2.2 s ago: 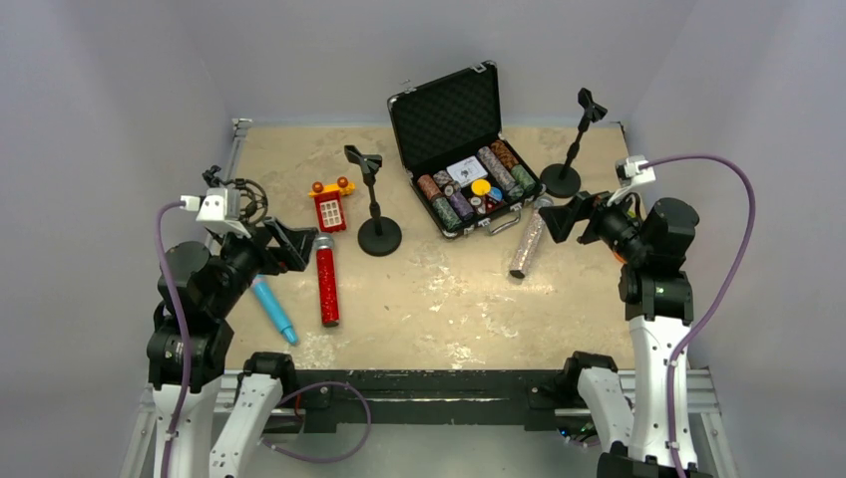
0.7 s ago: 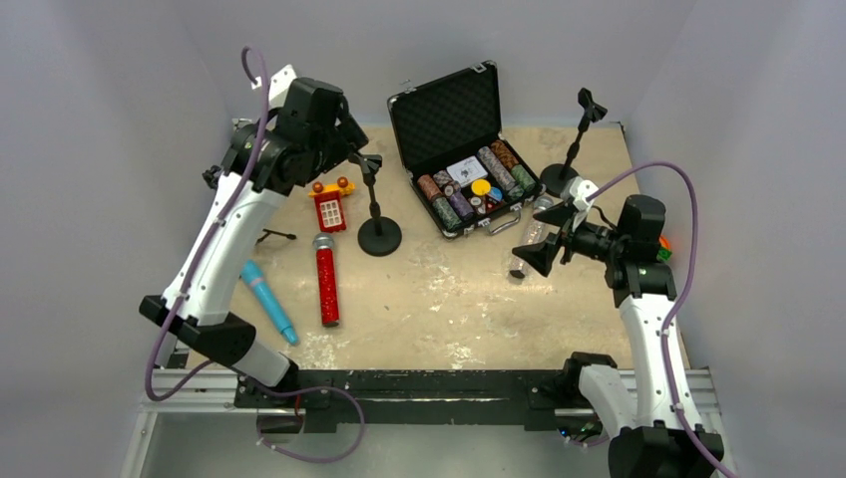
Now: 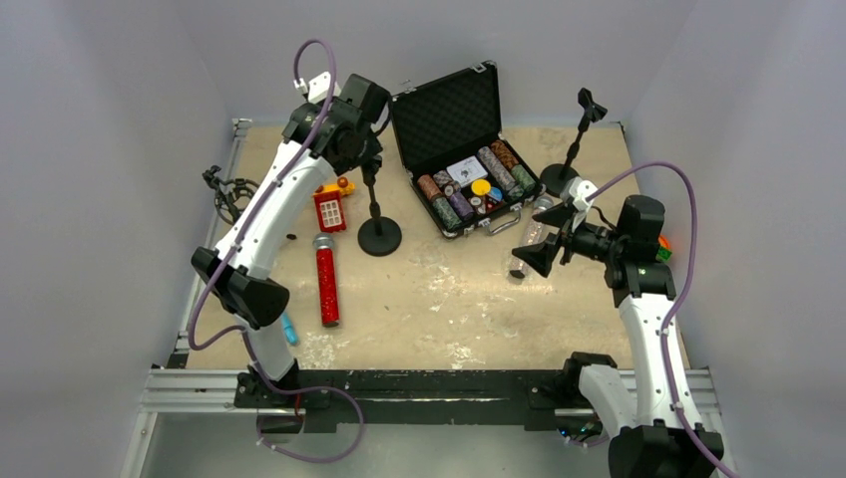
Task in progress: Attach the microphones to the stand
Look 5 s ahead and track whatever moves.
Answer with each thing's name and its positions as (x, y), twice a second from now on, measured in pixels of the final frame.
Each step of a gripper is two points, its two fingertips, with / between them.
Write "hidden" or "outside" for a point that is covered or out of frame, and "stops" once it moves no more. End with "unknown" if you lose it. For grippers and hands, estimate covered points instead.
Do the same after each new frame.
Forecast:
black round-base microphone stand: (374, 207) (381, 214) (405, 235) (428, 253) stops
robot's left gripper: (345, 162)/(365, 150) (351, 157)/(357, 154) (405, 176)/(410, 178) (434, 194)/(436, 201) (409, 162)/(431, 199) (347, 218)/(380, 245) (343, 240)/(375, 260) (345, 248)/(376, 265) (343, 249)/(374, 266) (339, 254)/(370, 271) (333, 260)/(364, 278)
robot's right gripper: (514, 249)/(534, 216) (514, 249)/(534, 217) (514, 249)/(534, 217) (513, 249)/(533, 217) (512, 250)/(532, 220) (517, 235)/(543, 219) (513, 234)/(542, 241) (514, 240)/(536, 247) stops

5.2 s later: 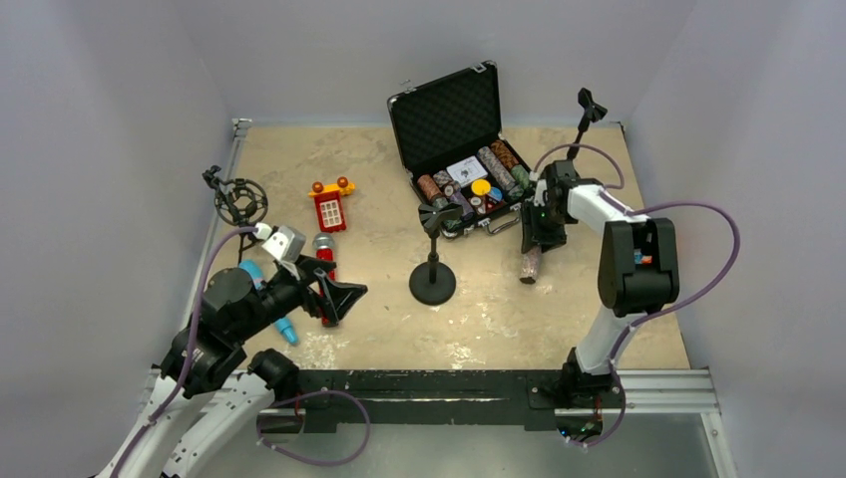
silver glitter microphone: (534, 240) (554, 255) (559, 255) (552, 227) (519, 197) (486, 175) (473, 189) (468, 192) (464, 195) (456, 203) (456, 206)
robot's left gripper: (337, 264)/(366, 285) (344, 268)/(370, 293) (348, 266)/(373, 291) (353, 260)/(374, 289) (387, 228)/(399, 267) (408, 211)/(413, 258) (424, 204)/(431, 247) (427, 197)/(436, 234) (434, 215)/(436, 221) (432, 218)/(435, 229) (432, 218)/(435, 230)
robot's right gripper: (526, 252)/(542, 251) (550, 273)/(567, 267) (558, 276)/(570, 272) (553, 256)/(565, 250) (527, 201)/(533, 185) (494, 205)/(493, 186) (483, 219)/(481, 200) (476, 219)/(473, 201) (472, 224)/(469, 207) (461, 234)/(457, 217) (454, 238)/(450, 223)

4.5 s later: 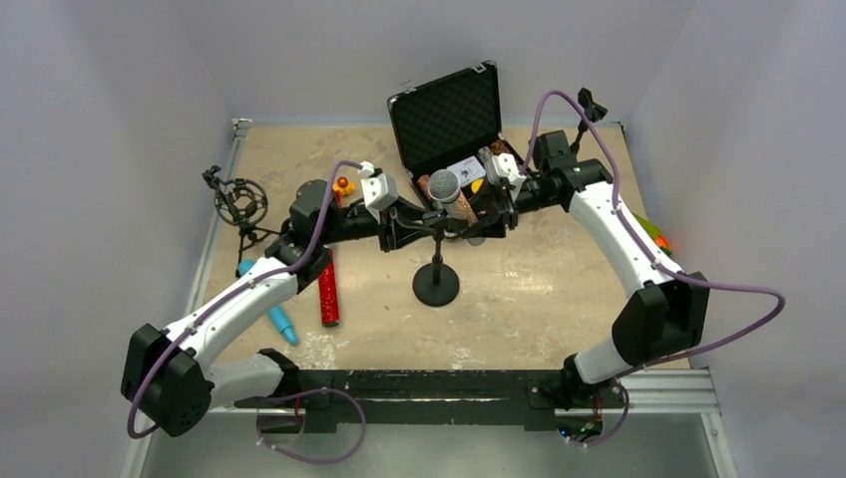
black round-base microphone stand: (436, 259) (438, 260) (438, 262) (438, 263) (438, 263) (449, 259) (508, 236) (565, 209) (609, 187) stops
silver glitter microphone: (456, 203) (456, 206) (459, 208) (460, 209) (461, 212) (474, 207) (536, 183) (599, 157) (650, 141) (653, 141) (656, 150)
robot's left gripper: (432, 218)/(435, 229) (431, 218)/(435, 230) (423, 214)/(433, 247) (398, 241)/(410, 277) (376, 248)/(392, 283) (370, 256)/(387, 290) (367, 259)/(384, 293) stops
robot's right gripper: (461, 234)/(456, 217) (454, 238)/(450, 223) (457, 243)/(452, 215) (464, 239)/(456, 199) (456, 238)/(449, 211) (461, 227)/(458, 208) (527, 197)/(534, 181) (594, 159)/(610, 149) (637, 142)/(657, 139) (635, 144)/(657, 141) (631, 137)/(675, 130)

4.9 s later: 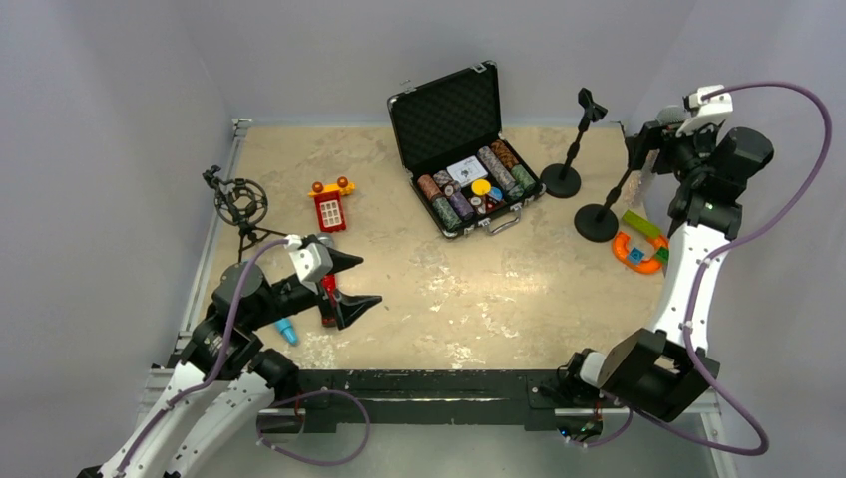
black round-base microphone stand: (572, 147) (572, 147) (572, 147) (572, 147) (572, 147) (573, 148) (576, 154) (510, 212) (471, 255) (457, 273) (457, 273)
robot's left gripper: (364, 260)/(381, 295) (362, 259)/(379, 295) (363, 256)/(380, 293) (366, 253)/(384, 288) (365, 252)/(385, 287) (364, 253)/(384, 287) (361, 255)/(381, 290) (361, 254)/(380, 289) (353, 253)/(378, 278) (343, 261)/(376, 271) (326, 276)/(362, 276)
robot's right gripper: (630, 139)/(673, 132) (644, 110)/(695, 98) (598, 87)/(642, 65) (562, 105)/(599, 93) (569, 103)/(600, 95) (578, 98)/(583, 96) (584, 106)/(589, 105) (533, 151)/(537, 148) (456, 234)/(457, 227) (463, 255)/(461, 217) (486, 270)/(486, 224)

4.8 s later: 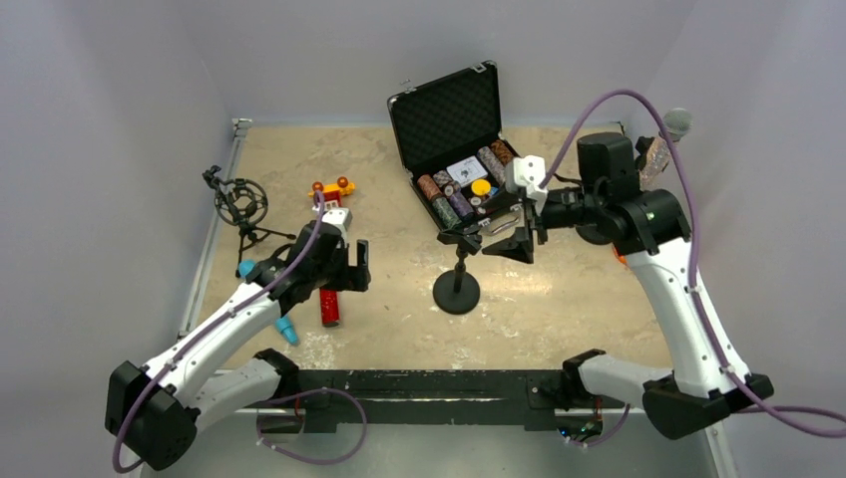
red glitter microphone: (326, 280) (329, 279) (331, 279) (343, 263) (367, 228) (397, 176) (423, 135) (431, 138) (433, 154) (436, 169) (436, 171)
robot's left gripper: (332, 274)/(368, 277) (318, 282)/(351, 281) (320, 293)/(344, 289) (331, 292)/(347, 290) (366, 245)/(378, 248) (386, 169)/(396, 180) (433, 160)/(441, 172) (438, 159)/(446, 170) (415, 140)/(430, 167) (431, 144)/(445, 168) (438, 143)/(448, 162)
robot's right gripper: (483, 249)/(483, 206) (488, 290)/(488, 244) (493, 290)/(493, 244) (496, 291)/(495, 245) (499, 265)/(496, 218) (452, 234)/(449, 192) (427, 208)/(426, 178) (422, 211)/(419, 199) (430, 232)/(427, 218) (434, 239)/(431, 224) (435, 240)/(431, 225)

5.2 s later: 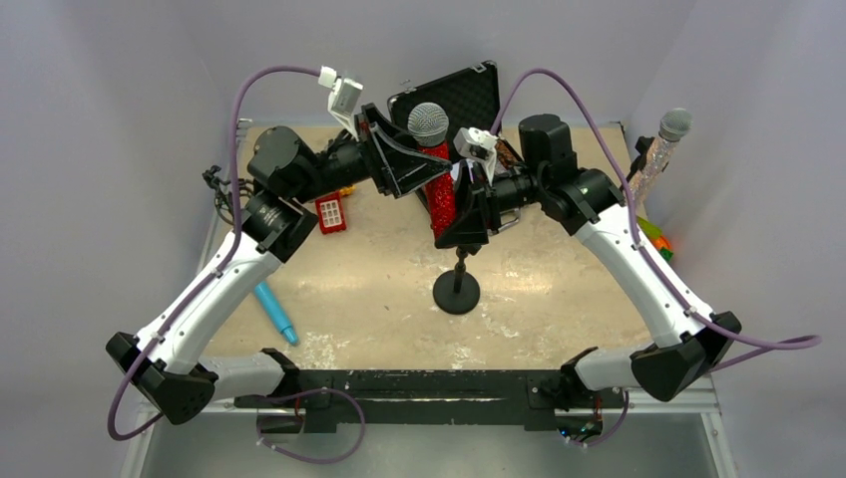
red glitter microphone: (436, 172) (418, 186) (394, 229) (403, 230) (425, 217) (437, 212) (441, 217) (444, 222) (445, 223) stops
robot's left gripper: (443, 147)/(450, 161) (423, 163)/(429, 177) (392, 221)/(396, 243) (414, 214)/(419, 234) (440, 197)/(443, 215) (450, 194)/(452, 212) (456, 205)/(457, 221) (463, 206)/(464, 223) (464, 206)/(466, 222) (464, 212)/(466, 228) (467, 206)/(470, 221)
robot's right gripper: (435, 241)/(431, 226) (448, 245)/(440, 202) (481, 273)/(476, 223) (467, 255)/(465, 209) (464, 261)/(461, 222) (462, 249)/(461, 237) (464, 251)/(463, 235) (464, 251)/(462, 235) (464, 261)/(460, 236) (463, 254)/(460, 241) (463, 250)/(461, 236)

